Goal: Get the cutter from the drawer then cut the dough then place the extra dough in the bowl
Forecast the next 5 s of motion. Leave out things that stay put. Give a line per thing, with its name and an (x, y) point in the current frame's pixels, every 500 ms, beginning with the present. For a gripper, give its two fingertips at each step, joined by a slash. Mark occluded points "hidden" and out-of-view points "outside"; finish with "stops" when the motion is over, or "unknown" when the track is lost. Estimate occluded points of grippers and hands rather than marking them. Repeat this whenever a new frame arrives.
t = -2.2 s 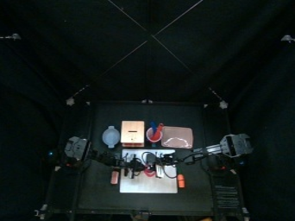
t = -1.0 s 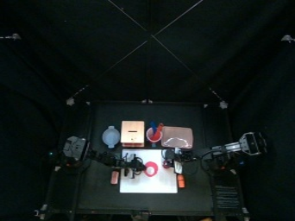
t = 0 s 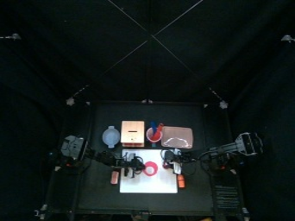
left gripper: (146, 166)/(146, 168) (146, 165)/(145, 169) (146, 164)/(145, 170) (145, 161)/(145, 168) (145, 160)/(145, 165) (146, 159)/(146, 165) (147, 158)/(146, 163) (147, 158)/(146, 163) (147, 159)/(145, 165) stops

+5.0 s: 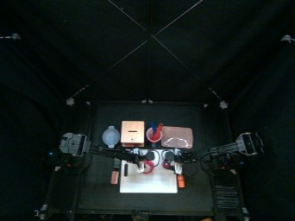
pink dough: (147, 167) (147, 167) (147, 167) (146, 166) (146, 166) (146, 166) (145, 164) (140, 158) (128, 147) (114, 137) (110, 136)
left gripper: (147, 161)/(145, 166) (147, 162)/(146, 165) (147, 162)/(146, 164) (146, 161)/(146, 163) (146, 161)/(146, 163) (146, 161)/(146, 162) (145, 159)/(145, 161) (140, 153)/(140, 155) (128, 142)/(128, 144) (114, 132)/(115, 134) (111, 131)/(112, 133)

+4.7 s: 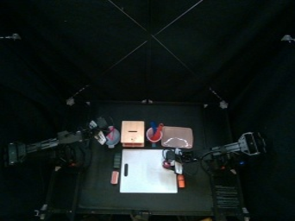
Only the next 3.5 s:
left gripper: (110, 130)/(111, 131) (112, 132)/(113, 134) (113, 132)/(114, 135) (111, 131)/(115, 137) (111, 130)/(115, 137) (116, 130)/(118, 140) (119, 136)/(120, 146) (122, 142)/(123, 152)
right gripper: (165, 168)/(164, 159) (165, 168)/(164, 159) (165, 168)/(164, 159) (165, 168)/(164, 159) (164, 168)/(164, 159) (162, 167)/(162, 158) (161, 164)/(162, 155) (161, 160)/(161, 152)

